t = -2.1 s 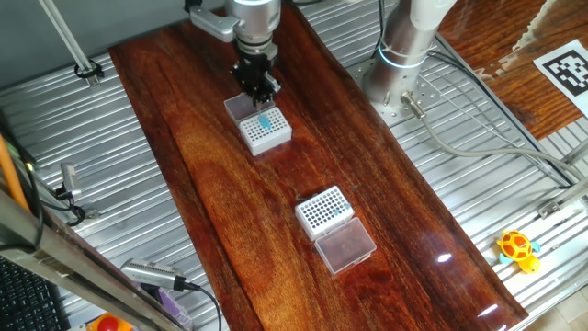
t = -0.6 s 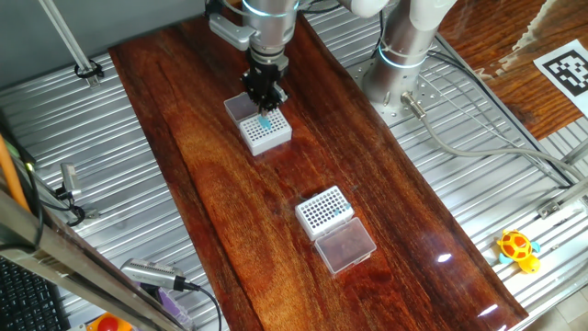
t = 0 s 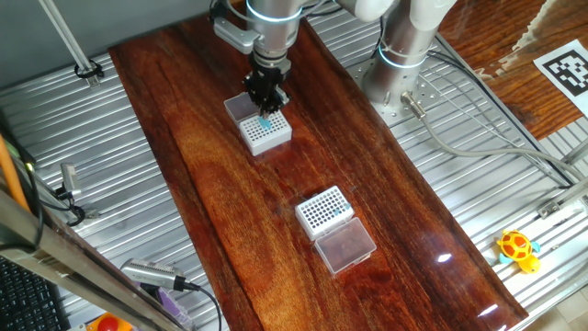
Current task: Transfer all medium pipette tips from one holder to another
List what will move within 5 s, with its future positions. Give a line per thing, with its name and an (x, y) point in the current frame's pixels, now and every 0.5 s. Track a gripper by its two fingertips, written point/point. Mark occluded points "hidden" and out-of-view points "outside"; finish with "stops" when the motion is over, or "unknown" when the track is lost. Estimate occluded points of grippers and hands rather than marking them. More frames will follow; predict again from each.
gripper: (265, 115)/(263, 114) (265, 116)/(263, 115) (266, 116)/(264, 115) (267, 118)/(265, 117) (266, 119)/(265, 117) (269, 119)/(263, 115) (277, 129)/(271, 124) (304, 151)/(298, 145) (307, 153)/(303, 150) (305, 153)/(305, 153) (327, 190)/(321, 186)

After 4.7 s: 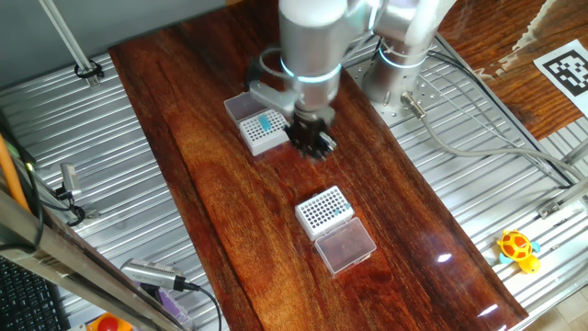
blue pipette tip: (335, 213) (335, 213) (335, 213) (335, 213) (335, 213) (335, 213) (335, 213) (335, 212) (335, 211) (335, 208) (337, 197)
gripper: (312, 160)/(309, 158) (331, 198)/(324, 194) (339, 207)/(333, 201) (336, 205)/(336, 205) (338, 210)/(332, 205) (337, 214)/(330, 209) (340, 214)/(334, 209) (341, 214)/(334, 209) (338, 214)/(336, 212) (339, 207)/(337, 206) (342, 197)/(340, 196)

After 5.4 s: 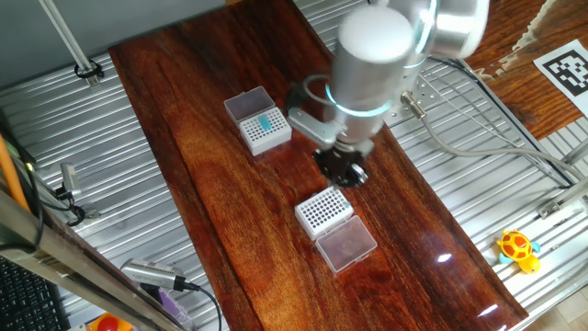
blue pipette tip: (332, 188) (324, 182) (309, 165) (294, 148) (278, 137) (262, 125) (246, 114) (249, 114) (251, 114) stops
gripper: (334, 183)/(332, 182) (326, 176)/(324, 174) (321, 169)/(319, 168) (295, 140)/(293, 139) (292, 138)/(290, 137) (280, 128)/(278, 127) (250, 112)/(248, 111) (246, 107)/(244, 106) (248, 107)/(247, 106) (252, 108)/(250, 107) (253, 110)/(251, 109)

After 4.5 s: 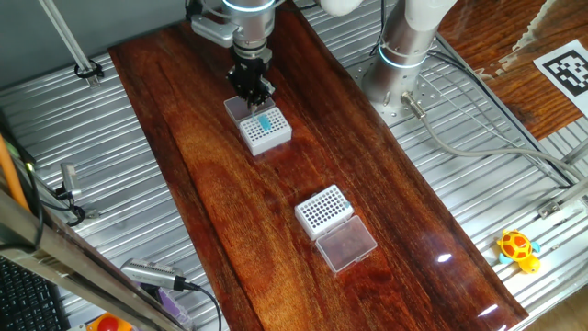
gripper: (252, 108)/(250, 107) (253, 110)/(251, 109) (256, 110)/(254, 109) (257, 111)/(255, 110) (257, 113)/(255, 112) (258, 114)/(254, 112) (259, 113)/(253, 110) (264, 123)/(264, 123) (288, 148)/(288, 148) (297, 155)/(294, 153) (299, 157)/(292, 152)

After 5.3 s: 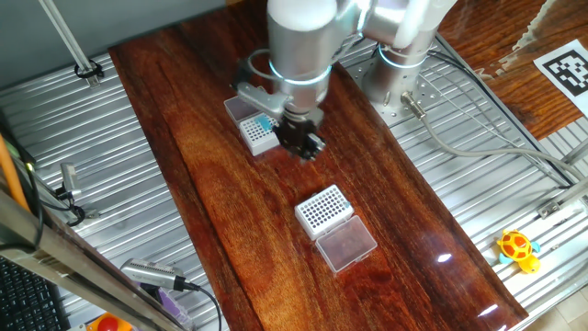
gripper: (304, 161)/(297, 157) (339, 193)/(327, 186) (354, 201)/(341, 191) (352, 202)/(346, 197) (350, 204)/(344, 199) stops

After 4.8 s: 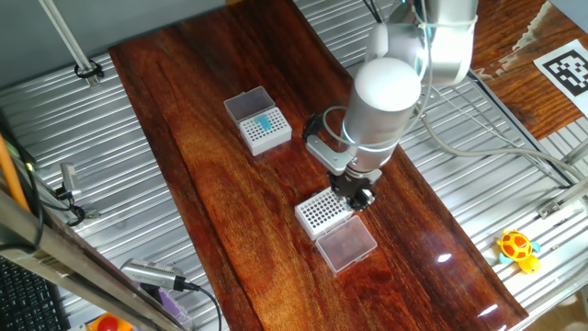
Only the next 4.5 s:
clear pipette tip: (345, 205) (345, 205) (345, 204) (347, 201) (343, 196) (319, 175) (307, 164) (302, 159) (289, 147) (265, 127)
gripper: (351, 208)/(340, 198) (348, 207)/(342, 201) (346, 204)/(344, 203) (350, 198)/(348, 197) (346, 193)/(344, 191) (320, 173)/(318, 171) (302, 155)/(300, 154) (302, 155)/(300, 154) (288, 143)/(286, 142) (258, 120)/(256, 119)

